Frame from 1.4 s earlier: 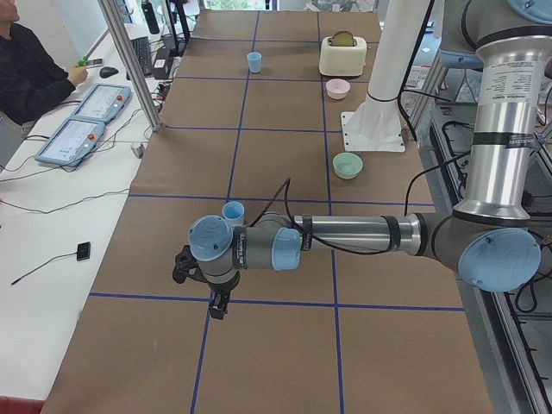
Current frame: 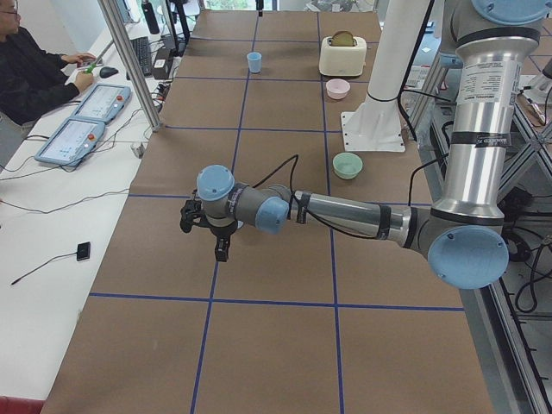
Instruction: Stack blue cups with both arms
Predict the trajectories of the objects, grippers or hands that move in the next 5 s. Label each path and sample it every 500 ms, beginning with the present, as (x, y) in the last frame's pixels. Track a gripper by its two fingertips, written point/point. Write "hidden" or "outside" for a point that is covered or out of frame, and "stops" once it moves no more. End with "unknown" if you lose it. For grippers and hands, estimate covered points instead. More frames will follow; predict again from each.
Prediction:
light blue cup: (234, 215) (234, 215) (234, 215) (234, 215) (234, 215) (234, 214) (233, 208) (233, 201) (233, 179) (234, 149) (242, 125)
robot's left gripper: (225, 257)/(230, 230) (227, 232)/(230, 208) (233, 223)/(236, 201) (231, 226)/(234, 204) (231, 228)/(234, 208) (235, 228)/(238, 211) (237, 223)/(238, 213) (236, 214)/(237, 213) (228, 187)/(228, 186) (229, 154)/(229, 154) (245, 125)/(245, 124)
robot's right gripper: (261, 16)/(258, 10) (256, 28)/(253, 22) (256, 35)/(253, 28) (256, 38)/(252, 31) (253, 41)/(250, 35) (253, 42)/(249, 35) (253, 42)/(249, 35) (253, 42)/(249, 35) (253, 42)/(249, 35) (254, 44)/(250, 38) (253, 48)/(249, 42)

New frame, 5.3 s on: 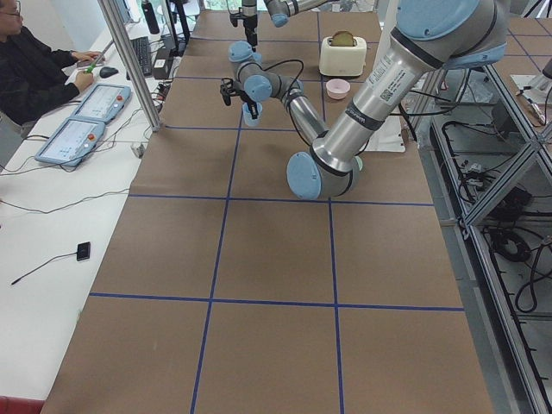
light blue cup: (252, 115) (259, 117) (265, 118) stops
light blue cup: (254, 62) hidden hidden hidden (254, 62) (254, 62) hidden hidden hidden (248, 70) (253, 79)
robot's left gripper: (255, 119)/(254, 118) (265, 116)/(265, 116) (267, 123)/(267, 122) (267, 125)/(267, 125) (268, 126)/(268, 125) (268, 126)/(268, 125) (268, 129)/(267, 116) (263, 124)/(261, 109) (246, 127)/(246, 111) (231, 139)/(235, 122) (219, 164)/(227, 147)
robot's right gripper: (254, 52)/(249, 45) (255, 55)/(250, 48) (255, 56)/(251, 50) (255, 58)/(251, 53) (253, 58)/(251, 55) (253, 57)/(252, 56) (252, 57)/(252, 56) (248, 54)/(248, 54) (242, 51)/(242, 51) (245, 62)/(245, 62) (250, 74)/(250, 74)

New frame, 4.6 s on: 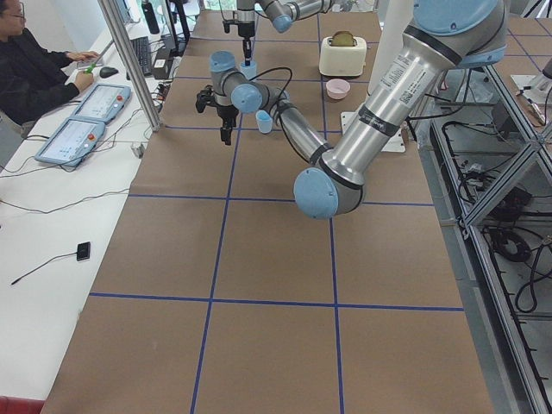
light blue cup: (248, 70) (255, 81) (261, 93) (267, 104) (266, 106) (265, 109) (265, 118) stops
robot's left gripper: (229, 144)/(234, 127) (217, 170)/(226, 152) (214, 182)/(224, 164) (215, 184)/(224, 165) (215, 184)/(224, 166) (215, 185)/(224, 167) (215, 185)/(224, 167) (211, 187)/(221, 169) (195, 216)/(209, 197) (187, 266)/(204, 242) (195, 295)/(212, 267)
robot's right gripper: (247, 65)/(246, 65) (252, 77)/(251, 77) (260, 90)/(260, 89) (265, 97)/(265, 97) (263, 99)/(263, 99) (262, 100)/(262, 100) (262, 102)/(261, 96) (252, 93)/(251, 83) (234, 73)/(235, 64) (221, 53)/(222, 42) (230, 20)/(230, 12)

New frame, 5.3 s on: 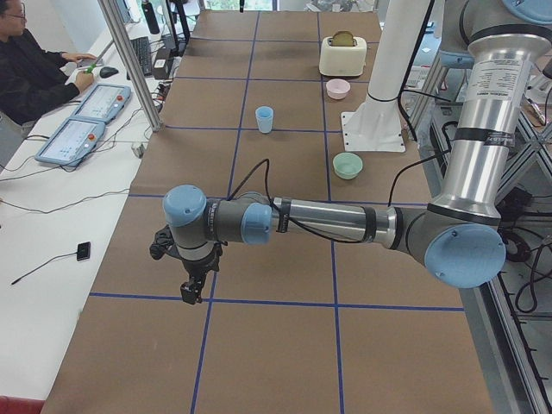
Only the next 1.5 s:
robot's left gripper: (199, 300)/(215, 272) (206, 308)/(221, 278) (224, 313)/(235, 282) (228, 315)/(239, 284)
robot's right gripper: (243, 11)/(243, 4) (263, 7)/outside (271, 9)/(272, 3) (272, 9)/(272, 2)

